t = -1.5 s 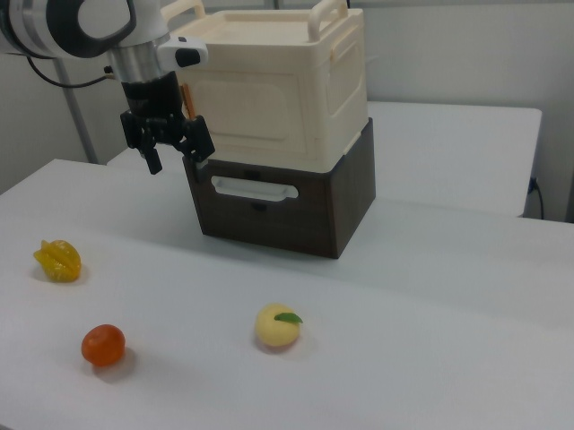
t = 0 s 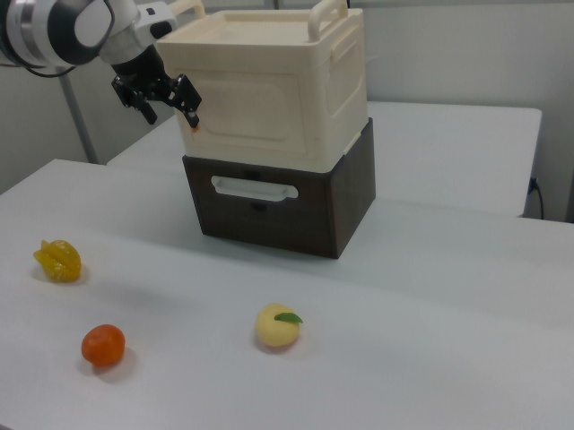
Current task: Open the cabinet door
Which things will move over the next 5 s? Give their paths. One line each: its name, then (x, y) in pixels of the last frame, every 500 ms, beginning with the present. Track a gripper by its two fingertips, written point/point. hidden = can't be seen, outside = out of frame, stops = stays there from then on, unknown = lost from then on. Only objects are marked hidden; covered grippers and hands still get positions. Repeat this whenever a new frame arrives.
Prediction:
gripper: (195, 125)/(157, 122) (206, 110)/(174, 107) (206, 104)/(181, 103) (204, 108)/(183, 107) (197, 114)/(181, 113) (197, 113)/(180, 112) (197, 108)/(179, 107) (195, 108)/(182, 107) (191, 108)/(186, 108) (187, 111)/(182, 111) (179, 120)/(169, 119)

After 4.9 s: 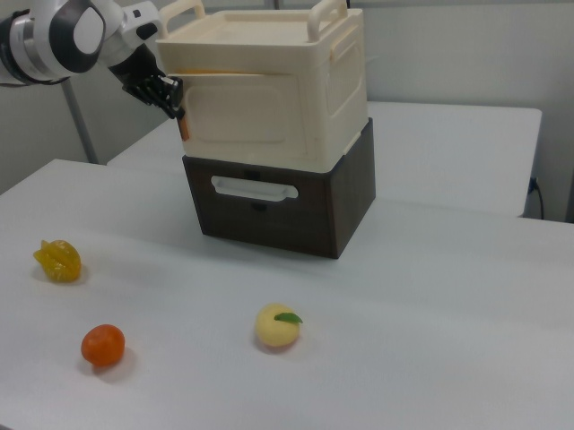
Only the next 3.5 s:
cream cabinet door with copper handle: (239, 116) (236, 118) (233, 121) (236, 127) (240, 135) (245, 143) (271, 148) (297, 152)
gripper: (181, 116)/(176, 116) (166, 117)/(139, 116) (158, 81)/(128, 80) (171, 68)/(140, 65) (176, 97)/(143, 94) (190, 124)/(153, 125) (188, 138)/(149, 136) (193, 178)/(155, 171)

